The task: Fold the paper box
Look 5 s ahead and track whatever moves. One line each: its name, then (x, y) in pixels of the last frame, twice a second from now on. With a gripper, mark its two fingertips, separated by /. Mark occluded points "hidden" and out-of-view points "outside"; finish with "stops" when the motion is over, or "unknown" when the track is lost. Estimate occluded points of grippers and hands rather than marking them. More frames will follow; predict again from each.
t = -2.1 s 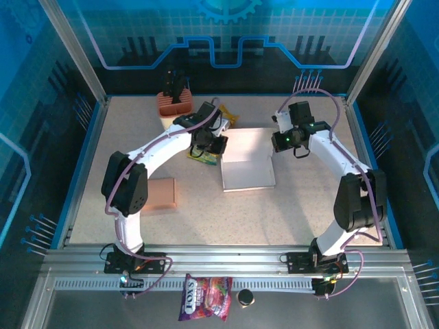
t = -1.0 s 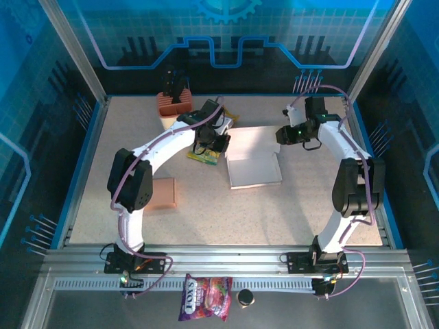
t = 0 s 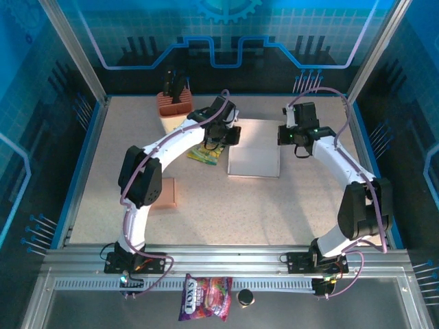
white paper box: (254, 148) (254, 146) (251, 149) (249, 151) (250, 151) (252, 151) (258, 152) (261, 152) (265, 156) (268, 162) (269, 161)
robot's left gripper: (236, 141)/(236, 141) (218, 135)/(228, 137) (222, 126)/(231, 129) (227, 126)/(232, 128) (228, 131)/(229, 131) (230, 131)/(230, 132) (237, 129)/(237, 129) (240, 135)/(240, 135) (242, 145)/(242, 145) (245, 152)/(245, 152) (243, 152)/(243, 152)
robot's right gripper: (282, 133)/(282, 133) (283, 137)/(284, 137) (281, 142)/(282, 141) (280, 142)/(280, 142) (280, 142)/(280, 142) (281, 142)/(281, 142) (287, 137)/(287, 137) (287, 146)/(287, 146) (291, 153)/(291, 153) (287, 159)/(300, 165) (297, 161)/(307, 174)

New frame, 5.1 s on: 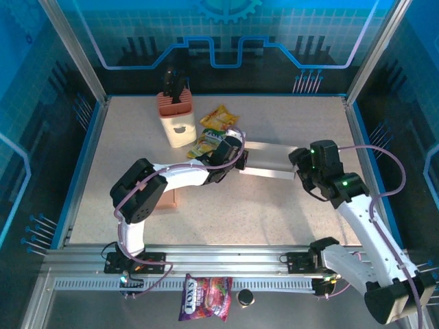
white paper box: (270, 160) (270, 163) (272, 164) (272, 165) (273, 168) (270, 175) (271, 178) stops
robot's left gripper: (243, 152)/(243, 152) (243, 154)/(243, 154) (243, 155)/(244, 155) (244, 155)/(244, 155) (235, 158)/(245, 161) (226, 162)/(238, 164) (223, 164)/(234, 164) (237, 175)/(247, 173) (238, 183)/(247, 181) stops
robot's right gripper: (294, 157)/(302, 172) (276, 144)/(277, 158) (271, 144)/(271, 153) (272, 150)/(272, 151) (273, 153)/(273, 153) (274, 162)/(274, 162) (275, 178)/(275, 178) (275, 185)/(275, 186) (273, 187)/(273, 188) (290, 166)/(299, 177) (287, 175)/(300, 179)

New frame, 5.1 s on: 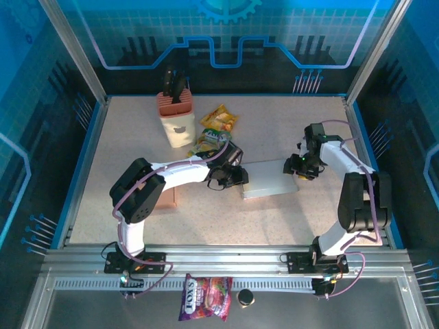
white paper box: (269, 179) (267, 179) (266, 181) (258, 186) (252, 191) (252, 191) (253, 191) (253, 190) (254, 190) (253, 187) (253, 185)
robot's left gripper: (238, 183)/(245, 182) (236, 183)/(243, 182) (237, 184)/(241, 184) (229, 189)/(232, 189) (225, 193)/(227, 193) stops
robot's right gripper: (287, 173)/(299, 177) (287, 174)/(295, 176) (285, 177)/(291, 179) (277, 186)/(282, 187) (272, 190)/(280, 193) (273, 191)/(276, 192) (271, 190)/(277, 192) (272, 183)/(281, 188) (270, 187)/(279, 194) (266, 183)/(274, 190) (264, 181)/(269, 187)

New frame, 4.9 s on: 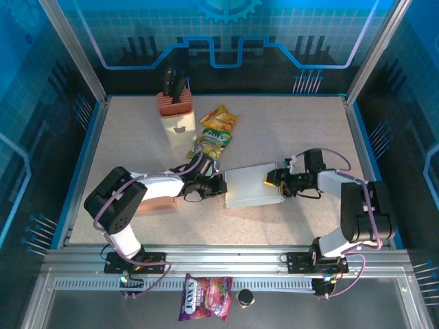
white paper box: (253, 186) (252, 182) (253, 182) (252, 188) (250, 192) (246, 182) (242, 184) (242, 184) (240, 183) (238, 184) (237, 185)
robot's left gripper: (226, 191)/(226, 191) (222, 185)/(226, 184) (236, 188)/(242, 202) (232, 183)/(236, 201) (234, 187)/(236, 196) (232, 183)/(235, 189) (229, 184)/(232, 192) (226, 184)/(230, 193) (225, 184)/(228, 191) (222, 184)/(224, 191) (221, 184)/(223, 191)
robot's right gripper: (264, 181)/(270, 188) (264, 178)/(266, 182) (265, 178)/(266, 184) (266, 183)/(267, 190) (262, 186)/(263, 195) (290, 156)/(291, 171) (264, 181)/(270, 191) (260, 174)/(263, 181) (261, 173)/(265, 180) (270, 155)/(278, 158) (258, 165)/(265, 167)

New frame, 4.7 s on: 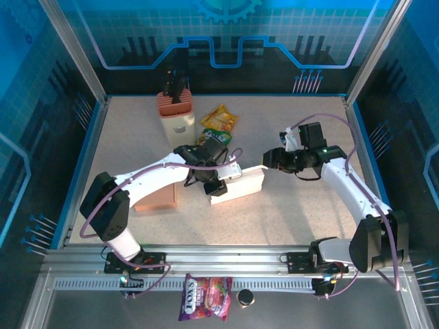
robot's right gripper: (262, 162)/(270, 164) (258, 167)/(266, 168) (260, 168)/(266, 167) (264, 169)/(267, 168) (262, 167)/(265, 166) (263, 168)/(264, 168) (264, 169)/(264, 169) (266, 173)/(266, 172) stops

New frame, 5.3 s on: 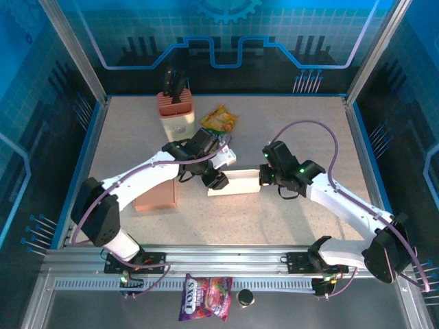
robot's left gripper: (218, 171)/(225, 183) (210, 166)/(218, 172) (196, 179)/(203, 182) (201, 177)/(206, 179) (203, 178)/(205, 178) (204, 177)/(205, 177) (205, 176)/(206, 176) (206, 174)/(207, 174) stops

